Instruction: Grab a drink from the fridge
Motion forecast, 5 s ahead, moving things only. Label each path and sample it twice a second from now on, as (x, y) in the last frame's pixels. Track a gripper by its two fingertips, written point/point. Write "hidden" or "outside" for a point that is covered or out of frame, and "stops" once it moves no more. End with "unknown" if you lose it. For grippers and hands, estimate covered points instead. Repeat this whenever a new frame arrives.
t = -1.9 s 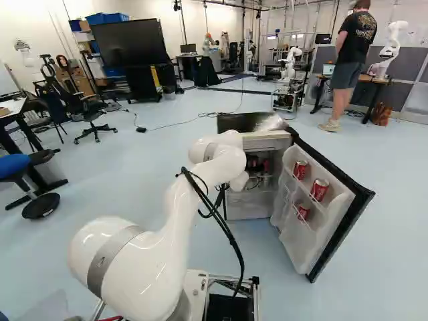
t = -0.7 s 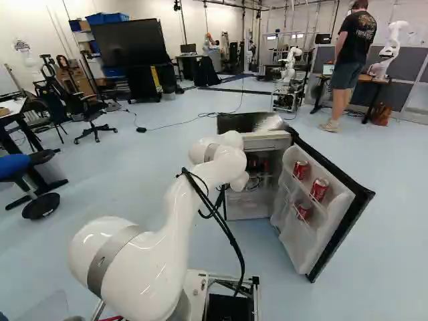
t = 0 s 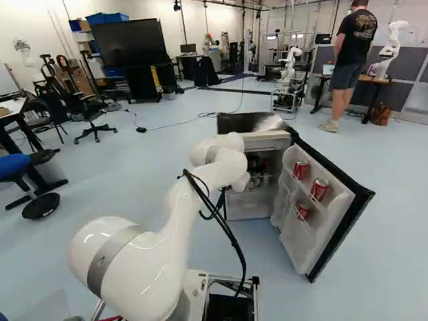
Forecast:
robot gripper: (243, 160)/(263, 161) (243, 160)/(262, 161) (248, 161)/(258, 162) (247, 161)/(258, 162) (248, 161)/(259, 162) (249, 162)/(260, 163) (250, 165)/(261, 166) (250, 167)/(261, 168) (249, 169)/(261, 170) (247, 170)/(260, 170) (245, 168)/(259, 169)

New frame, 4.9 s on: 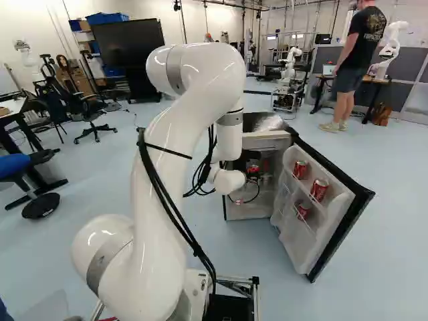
red soda can: (253, 173) (250, 165) (247, 158) (246, 150) (246, 144) (245, 137) (243, 132) (239, 129) (237, 126) stops
robot gripper: (246, 170)/(259, 171) (243, 162)/(256, 163) (240, 155)/(253, 155) (239, 146)/(253, 147) (239, 139)/(253, 140) (238, 133)/(252, 133) (235, 130)/(249, 128) (232, 128)/(245, 125) (230, 124)/(243, 122) (228, 123)/(241, 121) (226, 123)/(244, 122)

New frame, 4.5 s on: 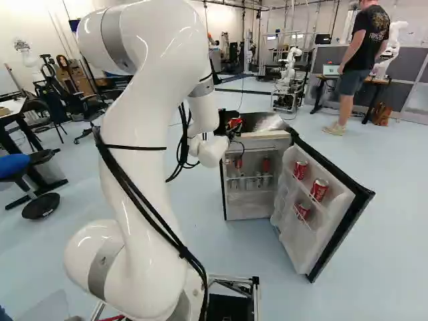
robot gripper: (228, 123)/(241, 121) (226, 123)/(244, 122) (222, 122)/(247, 122) (220, 119)/(249, 120) (227, 115)/(257, 116) (238, 111)/(269, 112) (250, 110)/(281, 111) (261, 111)/(293, 111) (273, 112)/(306, 113) (286, 114)/(319, 117) (300, 119)/(333, 123)

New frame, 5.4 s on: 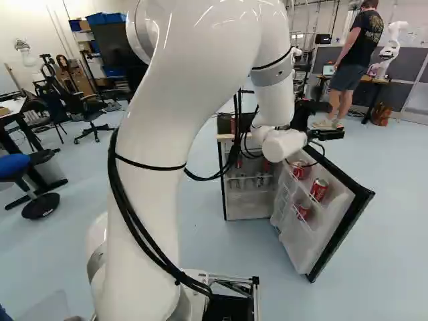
black mini fridge door: (319, 203) (319, 203) (319, 203) (319, 203) (319, 203) (319, 203) (319, 203) (319, 203) (319, 203) (307, 205) (290, 204)
robot gripper: (312, 123)/(343, 129) (326, 129)/(356, 136) (336, 135)/(366, 144) (339, 141)/(369, 153) (338, 147)/(370, 160) (337, 152)/(370, 167) (335, 158)/(370, 173) (334, 163)/(368, 179) (332, 167)/(366, 184) (321, 167)/(356, 185) (309, 166)/(342, 183)

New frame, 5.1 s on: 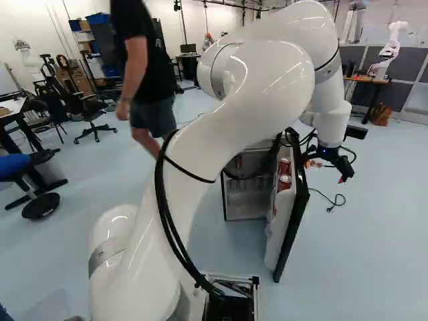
black mini fridge door: (286, 204) (273, 198) (259, 191) (257, 185) (256, 179) stops
robot gripper: (307, 166)/(340, 183) (295, 162)/(326, 176) (284, 158)/(312, 169) (279, 158)/(308, 168) (275, 159)/(304, 168) (269, 158)/(298, 166) (262, 157)/(292, 164) (254, 156)/(283, 162) (245, 156)/(275, 160) (235, 154)/(264, 158) (228, 152)/(257, 155)

